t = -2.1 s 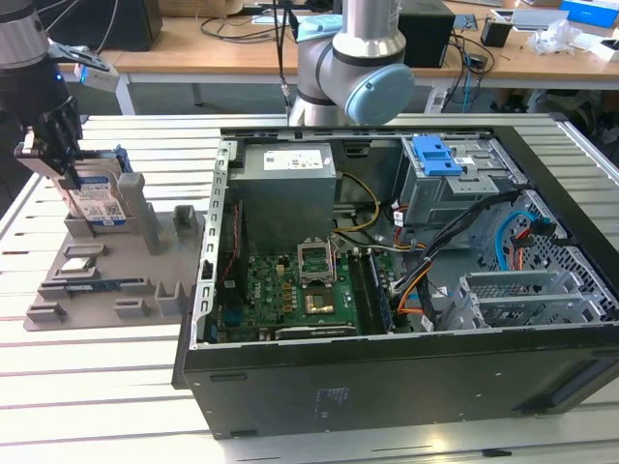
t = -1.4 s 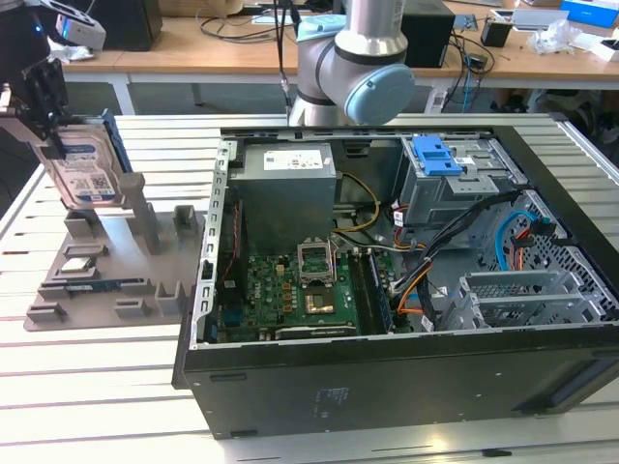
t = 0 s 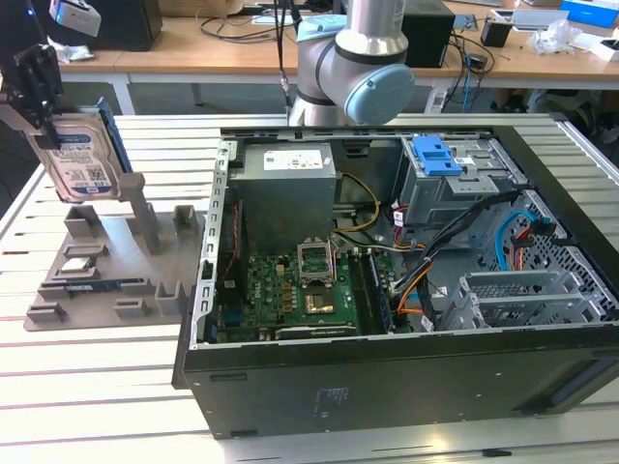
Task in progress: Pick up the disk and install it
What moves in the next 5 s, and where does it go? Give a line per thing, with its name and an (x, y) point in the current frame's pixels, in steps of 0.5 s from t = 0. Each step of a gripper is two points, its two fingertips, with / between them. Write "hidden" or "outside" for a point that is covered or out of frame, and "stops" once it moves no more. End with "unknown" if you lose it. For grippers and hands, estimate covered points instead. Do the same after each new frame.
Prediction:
hard disk in blue caddy: (79, 155) (77, 150) (73, 141) (66, 127) (60, 115) (52, 99) (46, 86) (41, 74) (36, 64) (31, 54) (27, 45)
black two-finger gripper: (49, 148)/(56, 138) (47, 143)/(53, 133) (42, 135)/(49, 125) (34, 120)/(42, 110) (26, 107)/(34, 98) (17, 90)/(26, 81) (10, 77)/(19, 68) (4, 65)/(13, 57) (1, 55)/(8, 47) outside outside

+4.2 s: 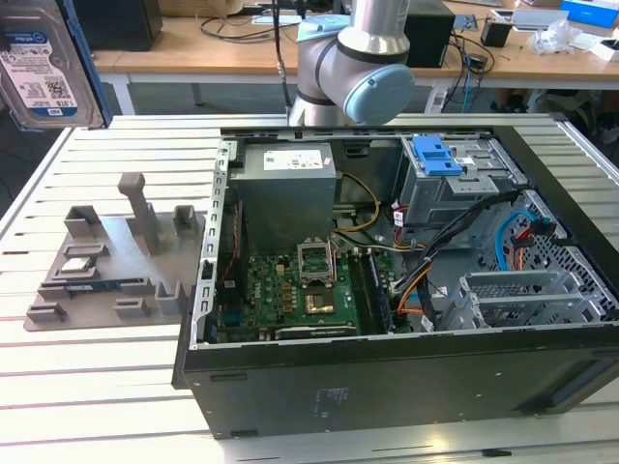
hard disk in blue caddy: (34, 60) (30, 51) (26, 42) (22, 33) (18, 23) (14, 14) (9, 6) (16, 2) (32, 2) (53, 2) (79, 2)

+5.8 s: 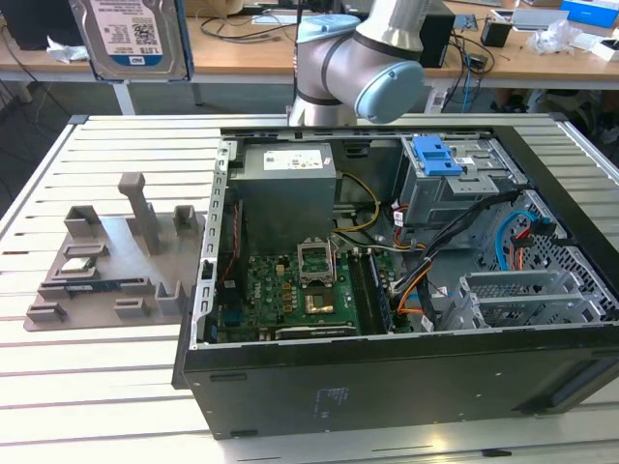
hard disk in blue caddy: (123, 2) (145, 2) (174, 2) (201, 2) (222, 2) (243, 2) (264, 2) (285, 3) (307, 3) (318, 4) (326, 7)

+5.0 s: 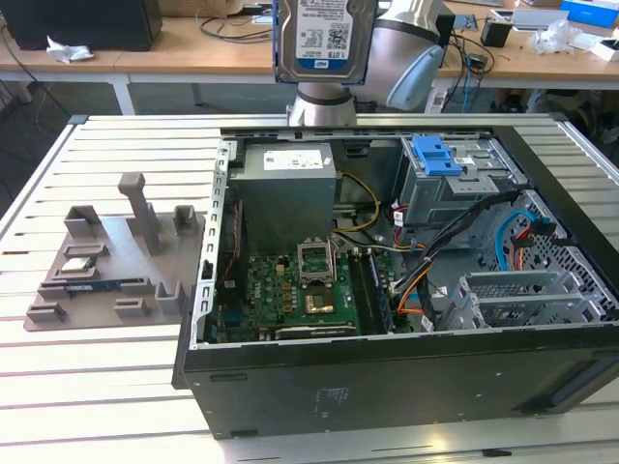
hard disk in blue caddy: (326, 7) (335, 22) (342, 44) (348, 63) (355, 80) (361, 92) (366, 103) (371, 110) (375, 115) (379, 120) (382, 124)
black two-finger gripper: outside outside (323, 28)/(322, 19) (327, 39)/(326, 30) (335, 58)/(333, 47) (340, 72)/(338, 61) (346, 87)/(343, 75) (351, 96)/(347, 83) (354, 102)/(351, 88) (358, 107)/(355, 94) (362, 112)/(358, 98)

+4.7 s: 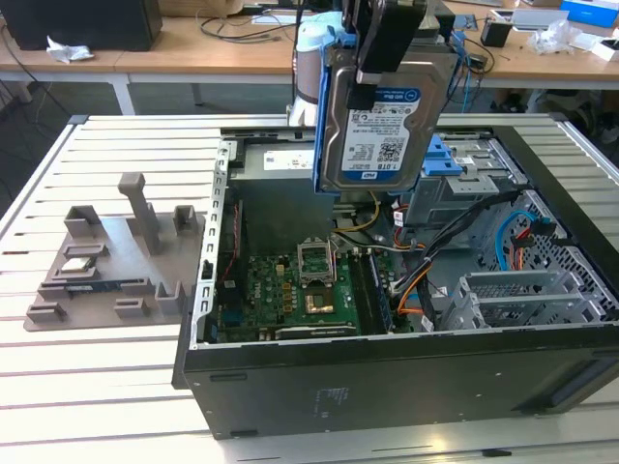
hard disk in blue caddy: (380, 122) (384, 126) (388, 130) (394, 135) (401, 140) (407, 141) (417, 149) (429, 160) (441, 172) (453, 183) (465, 195)
black two-finger gripper: (360, 109)/(356, 96) (364, 114)/(360, 100) (368, 118)/(364, 104) (374, 123)/(369, 109) (381, 127)/(376, 114) (388, 130)/(383, 116) (398, 138)/(393, 124) (411, 151)/(405, 137) (424, 164)/(417, 149) (437, 176)/(429, 161) (450, 188)/(441, 172)

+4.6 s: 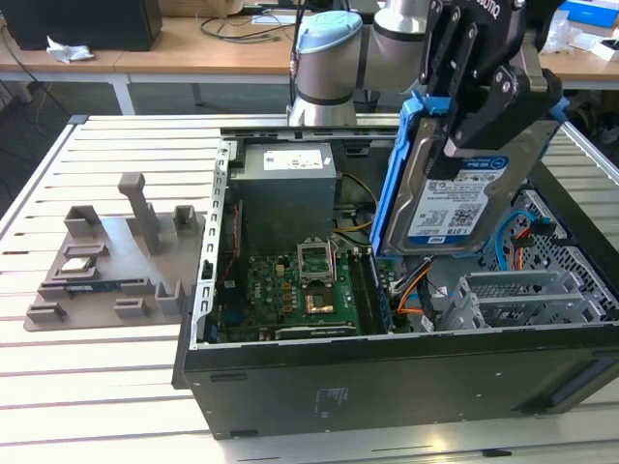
hard disk in blue caddy: (456, 186) (468, 197) (480, 208) (492, 219) (506, 229) (527, 233) (548, 238) (558, 230) (562, 223) (568, 222) (570, 222)
black two-finger gripper: (439, 179)/(431, 163) (452, 191)/(444, 175) (466, 202)/(456, 186) (479, 214)/(469, 197) (494, 224)/(484, 207) (520, 229)/(508, 211) (545, 233)/(532, 216) (557, 224)/(544, 207) (561, 217)/(547, 200) (569, 216)/(555, 200) (571, 217)/(557, 200)

